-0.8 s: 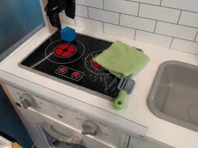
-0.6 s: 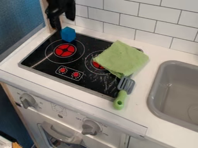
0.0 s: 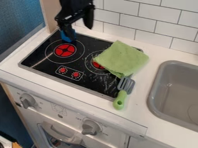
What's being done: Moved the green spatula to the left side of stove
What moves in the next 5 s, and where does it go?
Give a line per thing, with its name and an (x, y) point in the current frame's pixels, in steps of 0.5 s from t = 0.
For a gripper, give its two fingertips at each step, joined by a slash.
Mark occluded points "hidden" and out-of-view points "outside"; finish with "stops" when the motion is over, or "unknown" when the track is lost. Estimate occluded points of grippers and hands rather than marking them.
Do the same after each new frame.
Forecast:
green-handled spatula with grey blade: (124, 92) (124, 92) (124, 92) (124, 92) (125, 93) (124, 80) (105, 37) (60, 34) (34, 40) (35, 45) (36, 48)
black robot gripper: (72, 40)/(90, 29) (86, 66)/(115, 62) (97, 95)/(127, 96) (105, 109)/(132, 112) (113, 111)/(128, 112) (113, 99)/(129, 98) (101, 54)/(116, 51) (64, 47)/(74, 41) (44, 51)/(50, 43) (44, 56)/(51, 48) (45, 58)/(51, 50)

